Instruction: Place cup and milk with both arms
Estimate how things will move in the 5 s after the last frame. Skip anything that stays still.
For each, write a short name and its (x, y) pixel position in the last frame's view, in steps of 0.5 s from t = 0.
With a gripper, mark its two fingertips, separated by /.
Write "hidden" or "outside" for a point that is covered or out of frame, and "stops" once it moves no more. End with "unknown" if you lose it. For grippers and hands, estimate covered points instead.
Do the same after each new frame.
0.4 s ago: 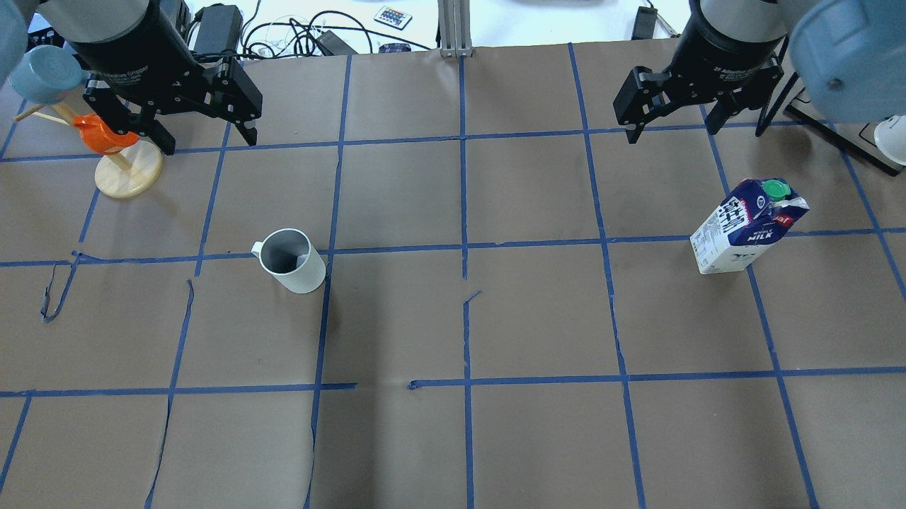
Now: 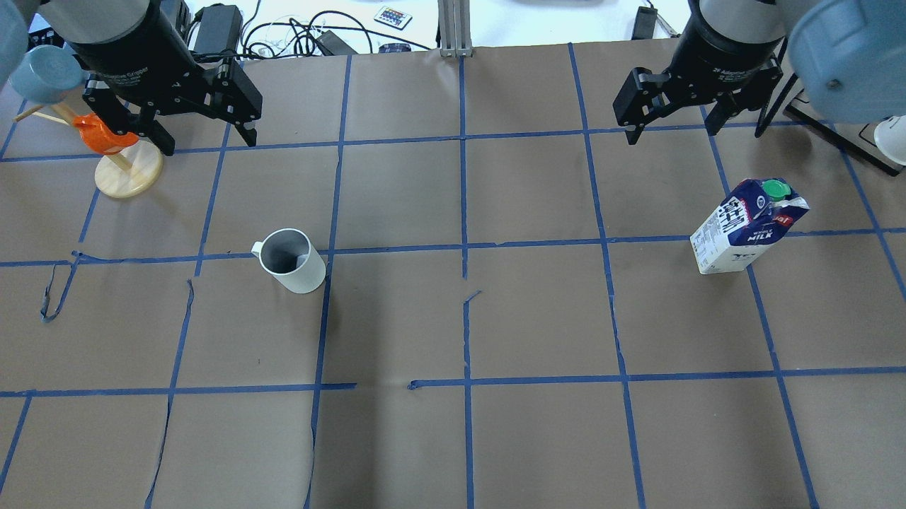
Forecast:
white mug: (292, 262) (292, 262) (292, 262) (292, 262) (292, 262) (292, 262) (292, 262) (324, 247) (383, 247) (442, 251) (464, 250)
robot's left gripper: (175, 150)/(251, 141) (175, 153)/(251, 143) (177, 154)/(252, 144) (200, 172)/(269, 163) (256, 213)/(313, 208) (279, 241)/(328, 239) (301, 251)/(324, 250) (324, 239)/(327, 239) (409, 236)/(412, 236) (467, 248)/(469, 248) (489, 244)/(491, 243)
robot's right gripper: (633, 137)/(706, 129) (633, 137)/(706, 129) (635, 136)/(708, 129) (633, 136)/(706, 129) (645, 137)/(717, 131) (725, 133)/(797, 131) (766, 155)/(832, 157) (755, 181)/(817, 181) (743, 202)/(801, 197) (744, 203)/(797, 196) (744, 206)/(789, 199)

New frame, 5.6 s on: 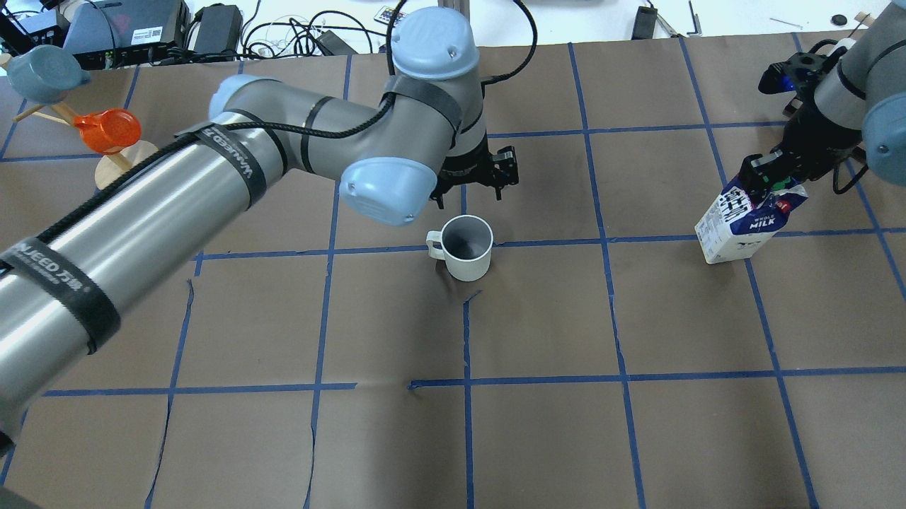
blue and white milk carton: (747, 218) (661, 204) (577, 202) (541, 206) (528, 210) (519, 215) stops
robot's left gripper: (446, 205)/(495, 197) (368, 172)/(433, 167) (291, 184)/(364, 177) (240, 191)/(314, 183) (230, 183)/(303, 177) (232, 172)/(304, 166) stops
robot's right gripper: (751, 197)/(769, 193) (672, 177)/(689, 173) (565, 180)/(582, 177) (532, 180)/(550, 179) (517, 185)/(534, 186) (516, 192)/(533, 194) (508, 196)/(534, 198) (496, 175)/(553, 177) (573, 112)/(641, 105) (629, 87)/(704, 78) (631, 93)/(706, 78)

